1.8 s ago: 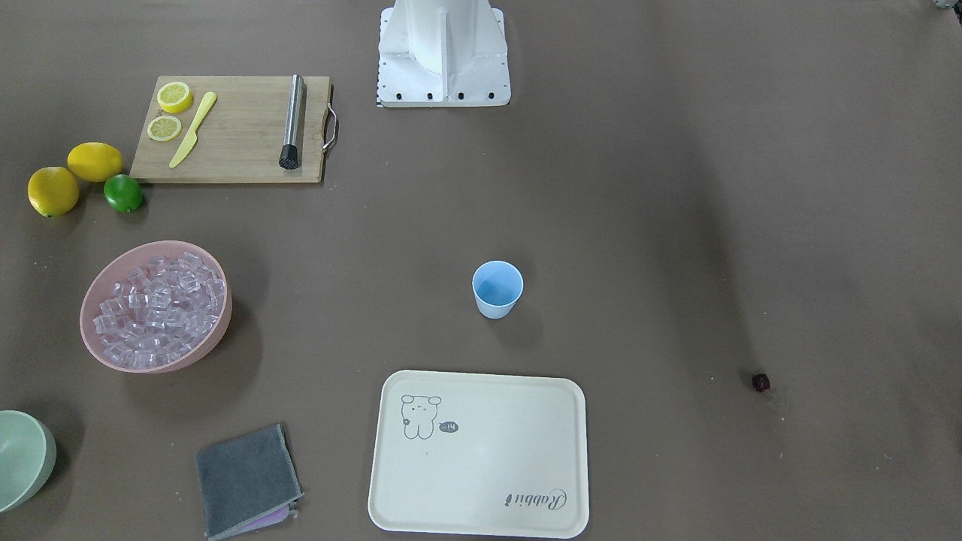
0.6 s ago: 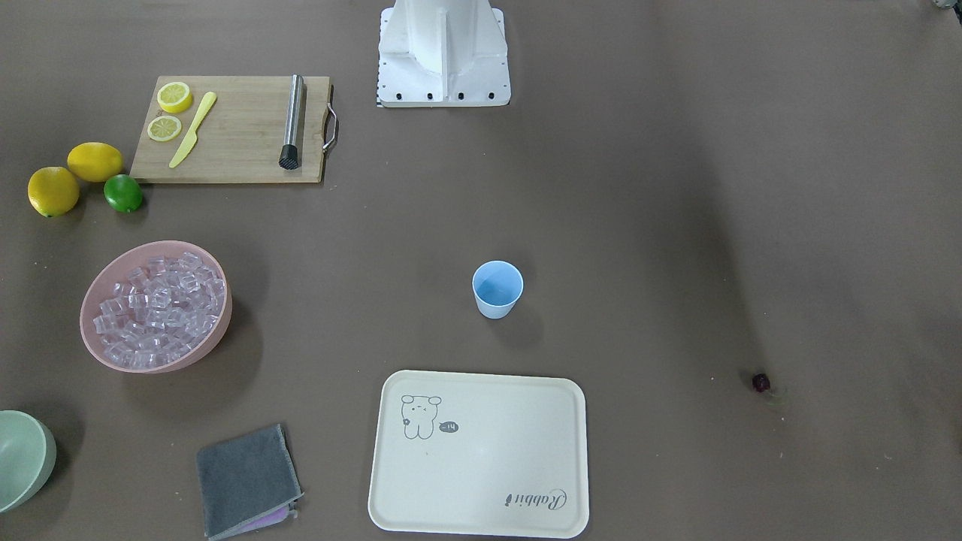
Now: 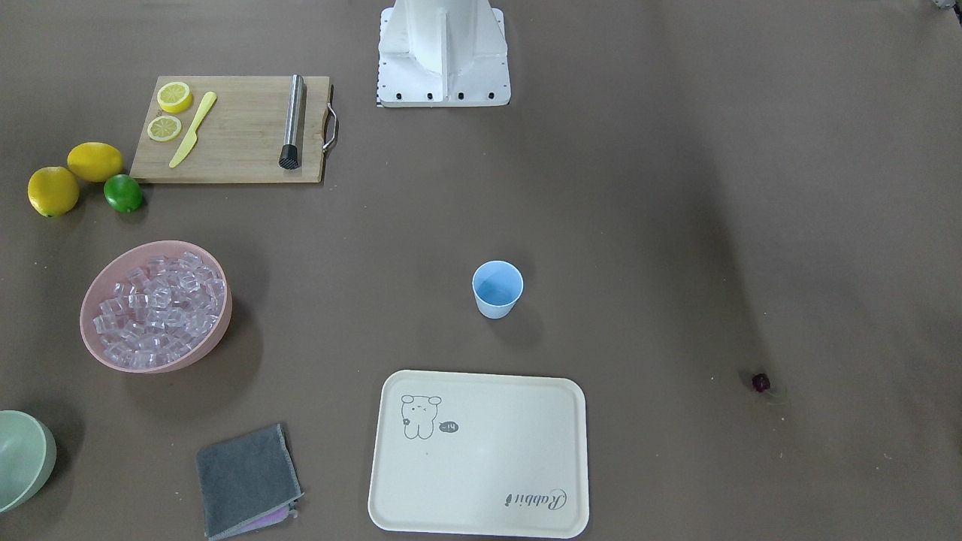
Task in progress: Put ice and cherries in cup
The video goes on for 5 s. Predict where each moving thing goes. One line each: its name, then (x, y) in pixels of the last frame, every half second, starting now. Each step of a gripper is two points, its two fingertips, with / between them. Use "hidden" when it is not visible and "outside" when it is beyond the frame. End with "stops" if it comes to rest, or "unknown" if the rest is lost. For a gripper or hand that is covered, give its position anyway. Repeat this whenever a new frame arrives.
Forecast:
robot's right gripper: outside outside outside outside outside outside (62, 279)/outside (156, 303)/(87, 304) (181, 337)/(116, 333) (184, 353)/(119, 347) (180, 355)/(124, 350)

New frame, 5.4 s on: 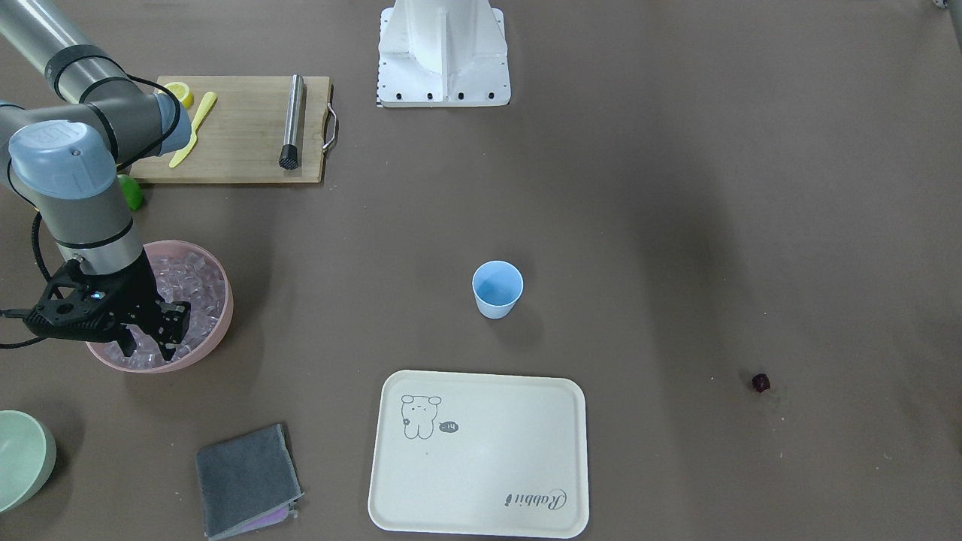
clear ice cube: (152, 343) (153, 337) (154, 332) (177, 323) (270, 304) (357, 282) (421, 263) (448, 271) (476, 279) (487, 280) (497, 280)
robot's right gripper: (170, 356)/(134, 352) (161, 354)/(141, 353) (160, 343)/(140, 342) (186, 324)/(166, 325) (293, 299)/(273, 303) (383, 267)/(364, 272) (434, 253)/(416, 259) (467, 263)/(449, 269) (489, 275)/(472, 281) (504, 275)/(487, 281) (510, 270)/(487, 279)

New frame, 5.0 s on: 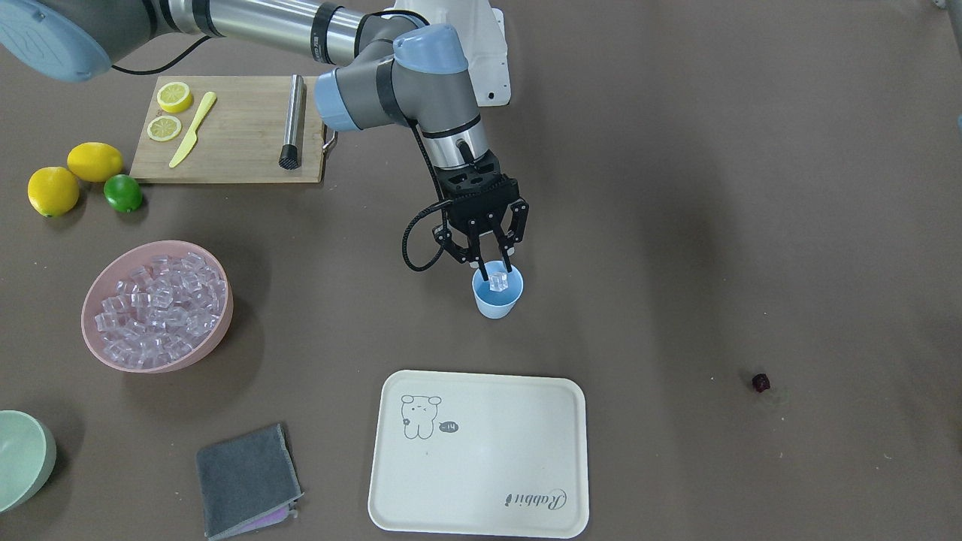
robot's right gripper: (509, 271)/(488, 278) (524, 257)/(470, 278) (452, 263)/(391, 289) (278, 271)/(210, 291) (175, 287)/(106, 296) (161, 289)/(101, 292) (185, 288)/(139, 290) (185, 293)/(139, 295) (184, 297)/(147, 298) (185, 299)/(170, 300) (163, 302)/(148, 303)

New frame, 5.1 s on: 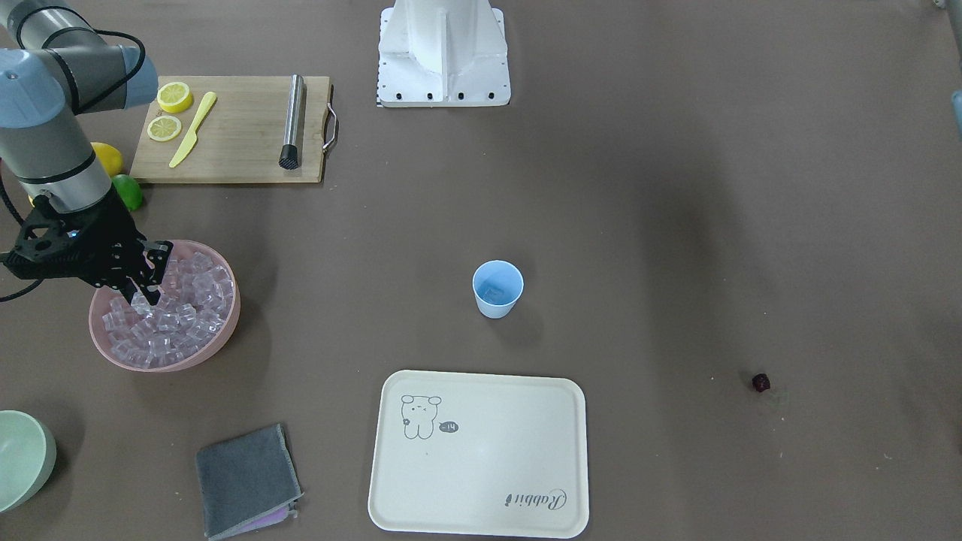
clear ice cube: (141, 302) (178, 307) (239, 306) (350, 290) (430, 282) (466, 283) (495, 280) (500, 276) (502, 279) (501, 288) (501, 293)
robot's left gripper: outside outside outside outside outside/(952, 297) outside/(929, 299) outside/(925, 302) outside/(924, 304) outside/(919, 310) outside/(898, 327) (912, 377)/(843, 354)
robot's right gripper: (157, 302)/(141, 303) (164, 302)/(147, 305) (265, 305)/(248, 311) (376, 285)/(360, 292) (445, 278)/(430, 284) (490, 282)/(475, 288) (504, 280)/(490, 286) (507, 277)/(495, 283) (519, 266)/(489, 281) (502, 269)/(446, 296) (319, 276)/(254, 307)

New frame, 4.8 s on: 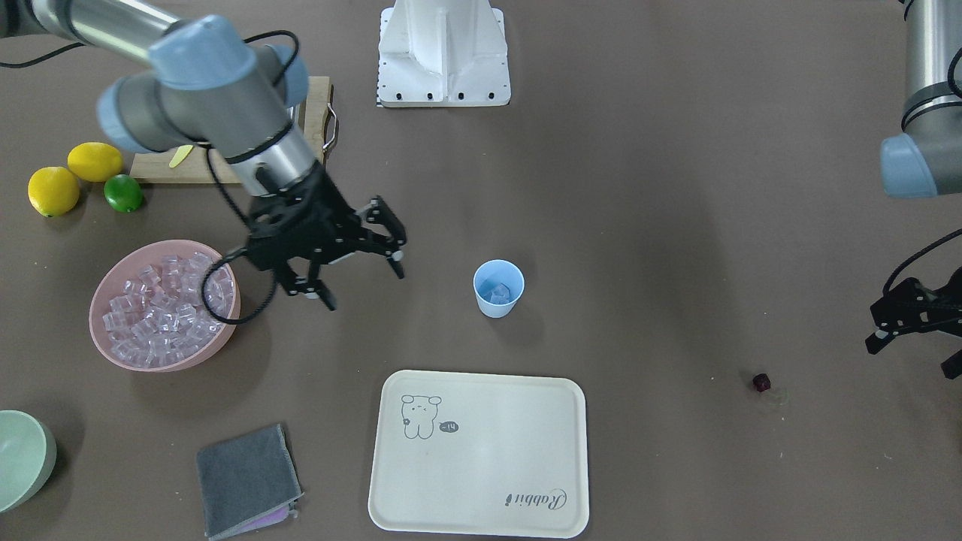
dark red cherry: (761, 383) (761, 383) (761, 383) (761, 383) (761, 383) (761, 383) (761, 383) (761, 383) (756, 384) (740, 388) (719, 388)
robot's left gripper: (941, 372)/(870, 349) (873, 384)/(807, 360) (847, 397)/(782, 377) (839, 398)/(777, 385) (819, 390)/(761, 380) (791, 386)/(737, 376) (785, 387)/(740, 380) (780, 388)/(744, 383) (767, 388)/(759, 387) (777, 403)/(768, 401) (724, 391)/(716, 389)
robot's right gripper: (402, 277)/(340, 306) (168, 275)/(99, 306) (18, 283)/outside outside outside outside outside outside outside outside outside

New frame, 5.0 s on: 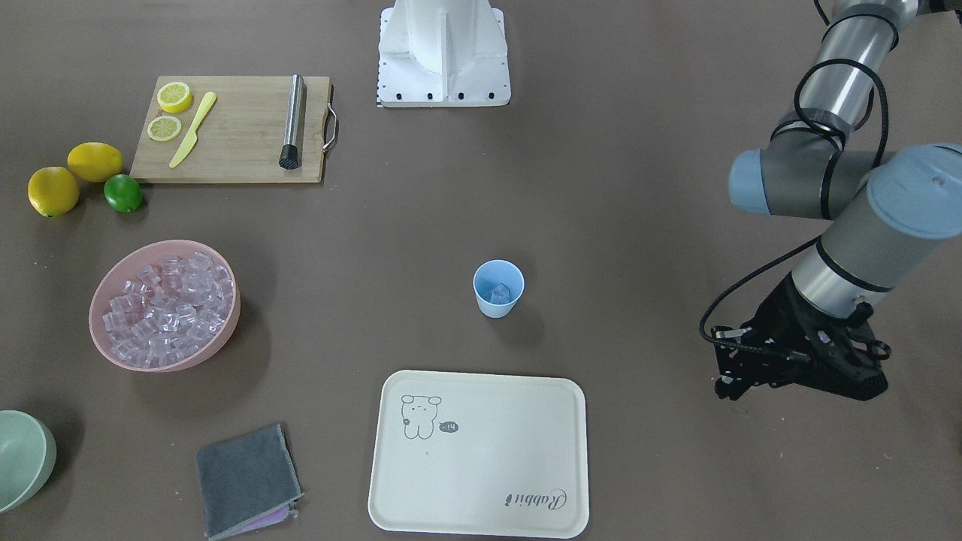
dark red cherry: (724, 391) (636, 347) (548, 302) (505, 284) (506, 289) stops
robot's left gripper: (729, 394)/(721, 392) (611, 324)/(604, 321) (521, 287)/(514, 283) (506, 283)/(500, 280) (511, 285)/(504, 282) (535, 293)/(489, 265) (618, 326)/(563, 301) (791, 357)/(727, 338) (934, 342)/(868, 330) outside/(953, 318) outside

